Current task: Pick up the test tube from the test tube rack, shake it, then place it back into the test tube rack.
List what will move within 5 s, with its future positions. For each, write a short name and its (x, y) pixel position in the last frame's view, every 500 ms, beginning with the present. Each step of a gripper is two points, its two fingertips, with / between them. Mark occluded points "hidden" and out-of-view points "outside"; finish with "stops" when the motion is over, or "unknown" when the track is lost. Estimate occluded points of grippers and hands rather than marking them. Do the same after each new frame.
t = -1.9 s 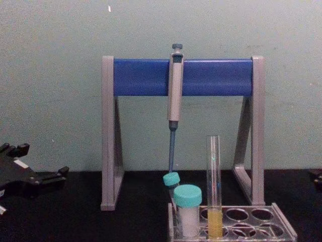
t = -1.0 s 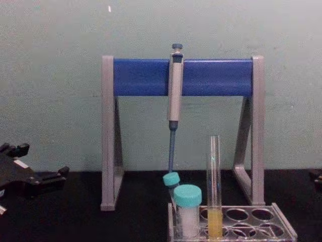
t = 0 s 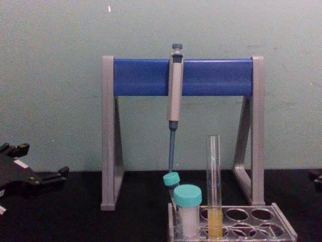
robot's right gripper: (313, 173)/outside (313, 173)/outside (314, 179)/outside (285, 185)/(321, 166) (233, 175)/(267, 162) (202, 167)/(235, 158) (194, 174)/(228, 164) (193, 177)/(227, 166) (195, 176)/(225, 166) (203, 173)/(219, 168) (208, 171)/(216, 169)

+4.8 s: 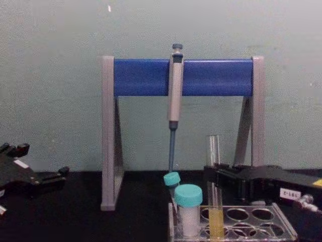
glass test tube with yellow liquid: (215, 195) (215, 193) (216, 190) (219, 177) (226, 142) (233, 113) (234, 116) (236, 118) (249, 131) (226, 134) (228, 123)
robot's right gripper: (208, 171)/(216, 169) (208, 171)/(216, 169) (209, 167)/(217, 164) (215, 153)/(223, 149) (223, 108)/(232, 105) (231, 83)/(239, 80) (225, 87)/(233, 86) (228, 92)/(236, 90) (251, 106)/(258, 103) (219, 101)/(227, 99) (226, 95)/(234, 93)

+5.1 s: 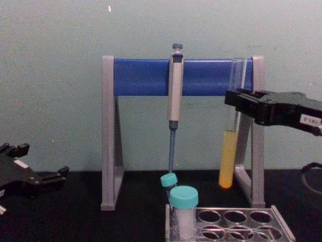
glass test tube with yellow liquid: (232, 124) (253, 139) (236, 130) (219, 120) (231, 119) (245, 121) (261, 130) (250, 123) (238, 116) (233, 113) (236, 115)
robot's right gripper: (230, 95)/(238, 93) (248, 110)/(256, 107) (219, 108)/(227, 106) (217, 91)/(224, 89) (225, 90)/(233, 88) (244, 90)/(252, 88) (257, 104)/(265, 101) (221, 98)/(229, 95) (215, 85)/(223, 83) (233, 84)/(240, 82) (233, 87)/(241, 85)

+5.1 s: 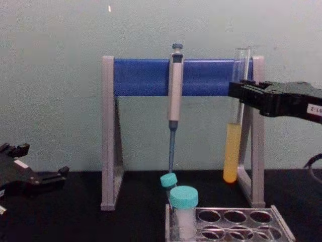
glass test tube with yellow liquid: (236, 115) (232, 129) (228, 143) (223, 156) (220, 168) (217, 180) (215, 191) (214, 198) (213, 198) (210, 196) (210, 196)
robot's right gripper: (233, 87)/(241, 85) (232, 88)/(239, 86) (223, 104)/(231, 102) (220, 123)/(228, 121) (215, 135)/(223, 131) (211, 153)/(219, 149) (210, 168)/(217, 164) (209, 179)/(217, 175) (210, 179)/(217, 174) (200, 183)/(222, 170) (195, 187)/(229, 168)

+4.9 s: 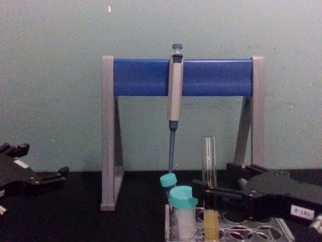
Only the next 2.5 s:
robot's right gripper: (195, 186)/(228, 168) (197, 169)/(231, 152) (250, 97)/(292, 83) (302, 143)/outside (306, 204)/outside (303, 216)/outside

